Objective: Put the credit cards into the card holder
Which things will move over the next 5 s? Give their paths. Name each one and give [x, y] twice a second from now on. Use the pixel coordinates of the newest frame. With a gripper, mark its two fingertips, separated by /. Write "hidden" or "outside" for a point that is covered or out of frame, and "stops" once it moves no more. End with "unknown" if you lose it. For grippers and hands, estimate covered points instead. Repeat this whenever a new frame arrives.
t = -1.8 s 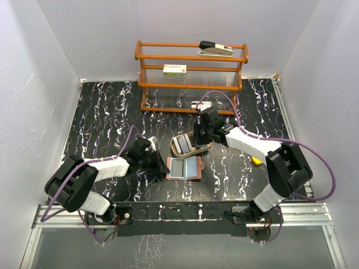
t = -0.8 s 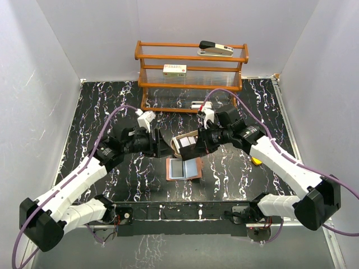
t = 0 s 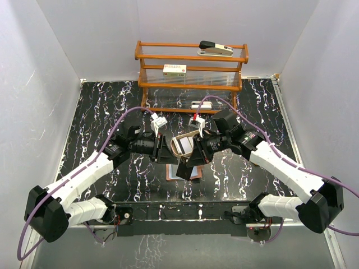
brown card holder with clear sleeves: [185, 169] [185, 169] [185, 169] [185, 169] [183, 169] [178, 171] [171, 175] stops
black credit card: [184, 169] [182, 168] [180, 167] [178, 168] [177, 170] [176, 171] [174, 172] [170, 175] stops
robot's left gripper: [177, 161]/[179, 162] [180, 164]/[180, 165] [178, 164]/[178, 164] [175, 168]/[175, 168] [175, 169]/[175, 169] [174, 170]/[174, 170] [171, 170]/[171, 170] [167, 174]/[168, 174] [166, 174]/[167, 173] [166, 171]/[167, 171] [164, 175]/[164, 175]
robot's right gripper: [186, 165]/[186, 165] [184, 163]/[184, 163] [188, 155]/[197, 153] [197, 161]/[204, 160] [201, 163]/[205, 163] [201, 168]/[203, 168] [191, 176]/[192, 175] [190, 175]/[196, 172] [181, 170]/[186, 168] [184, 172]/[188, 171] [186, 173]/[189, 172]

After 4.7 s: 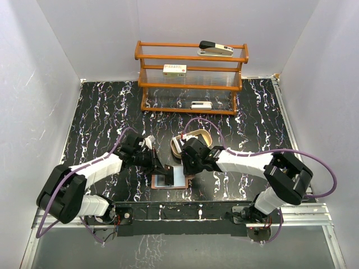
black credit card: [169, 175] [167, 177] [169, 177] [170, 177] [168, 176] [167, 176] [170, 176] [175, 176] stops
robot's left gripper: [166, 173]/[167, 173] [163, 176]/[164, 176] [165, 176]/[166, 175] [167, 176]/[167, 176] [164, 173]/[168, 170] [161, 174]/[168, 170] [165, 174]/[170, 171] [171, 174]/[176, 172] [169, 172]/[176, 169] [154, 164]/[161, 160] [152, 173]/[158, 169]
robot's right gripper: [185, 172]/[188, 171] [186, 173]/[189, 172] [186, 174]/[190, 172] [186, 174]/[189, 173] [185, 173]/[189, 172] [185, 175]/[189, 174] [184, 174]/[187, 173] [183, 173]/[186, 172] [186, 171]/[190, 170] [179, 168]/[184, 167] [166, 173]/[170, 172]

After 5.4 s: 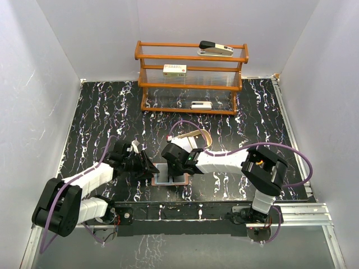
robot's left gripper: [153, 175]/[159, 171] [156, 171]/[162, 167] [158, 171]/[163, 167] [163, 168]/[166, 163] [168, 170]/[172, 166] [171, 150]/[177, 147] [173, 146]/[178, 143] [160, 158]/[167, 154] [152, 169]/[159, 165] [153, 171]/[159, 167] [154, 171]/[160, 166]
robot's right gripper: [169, 173]/[171, 173] [170, 174]/[171, 173] [170, 174]/[171, 173] [171, 171]/[177, 170] [183, 150]/[195, 148] [186, 147]/[199, 145] [185, 148]/[196, 146] [174, 160]/[179, 159] [170, 168]/[174, 167] [169, 171]/[171, 171] [170, 171]/[172, 171]

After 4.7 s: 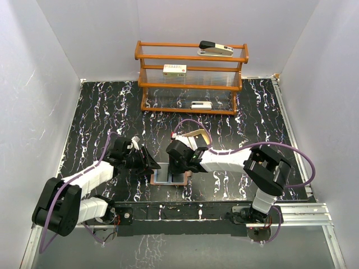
robot's left gripper: [154, 171]/[160, 167] [155, 171]/[161, 166] [158, 170]/[162, 167] [164, 170]/[166, 166] [168, 171]/[172, 167] [169, 171]/[173, 167] [164, 169]/[169, 165] [153, 167]/[161, 164] [152, 168]/[159, 165] [154, 164]/[159, 161] [155, 163]/[160, 160]
robot's right gripper: [169, 171]/[171, 170] [170, 171]/[172, 171] [170, 171]/[171, 171] [169, 171]/[171, 171] [172, 170]/[175, 169] [178, 161]/[187, 159] [173, 149]/[185, 146] [174, 146]/[186, 142] [170, 149]/[181, 147] [171, 145]/[177, 143] [175, 143]/[177, 142]

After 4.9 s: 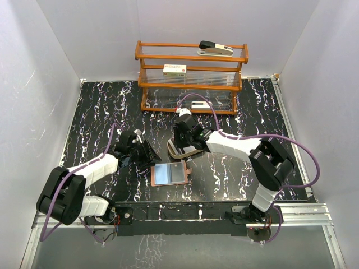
robot's left gripper: [155, 163]/[160, 160] [153, 164]/[159, 160] [151, 168]/[158, 164] [152, 169]/[158, 165] [153, 169]/[159, 166] [154, 169]/[160, 166] [154, 169]/[160, 166] [154, 169]/[160, 165] [154, 169]/[160, 165] [153, 170]/[159, 166] [151, 172]/[157, 168]
robot's right gripper: [175, 143]/[176, 143] [179, 138]/[180, 138] [176, 142]/[181, 141] [170, 149]/[178, 148] [171, 148]/[175, 147] [171, 148]/[175, 147] [172, 147]/[174, 146] [171, 146]/[173, 146] [172, 145]/[173, 145] [179, 142]/[180, 142] [182, 139]/[183, 139]

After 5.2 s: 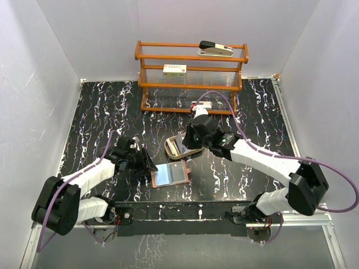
brown card holder with clear sleeves: [170, 174] [170, 174] [173, 174] [173, 174] [173, 174] [172, 173] [172, 173] [176, 173] stops
black credit card: [178, 173] [178, 173] [181, 172] hidden hidden hidden hidden hidden hidden [185, 171] [186, 172]
silver-grey credit card: [181, 143] [180, 167] [182, 172] stops
robot's left gripper: [150, 173]/[157, 169] [153, 173]/[157, 171] [157, 173]/[160, 172] [157, 173]/[160, 171] [157, 173]/[160, 171] [154, 173]/[159, 170] [156, 173]/[159, 171] [162, 171]/[166, 170] [153, 169]/[160, 167] [155, 169]/[161, 167] [158, 168]/[163, 166]
robot's right gripper: [183, 142]/[184, 142] [184, 163]/[185, 163] [185, 171]/[186, 171] [186, 172]/[187, 172] [186, 173]/[187, 173] [184, 172]/[185, 172] [183, 171]/[184, 171] [187, 172]/[188, 172] [186, 172]/[187, 172] [184, 171]/[185, 170] [183, 169]/[184, 169]

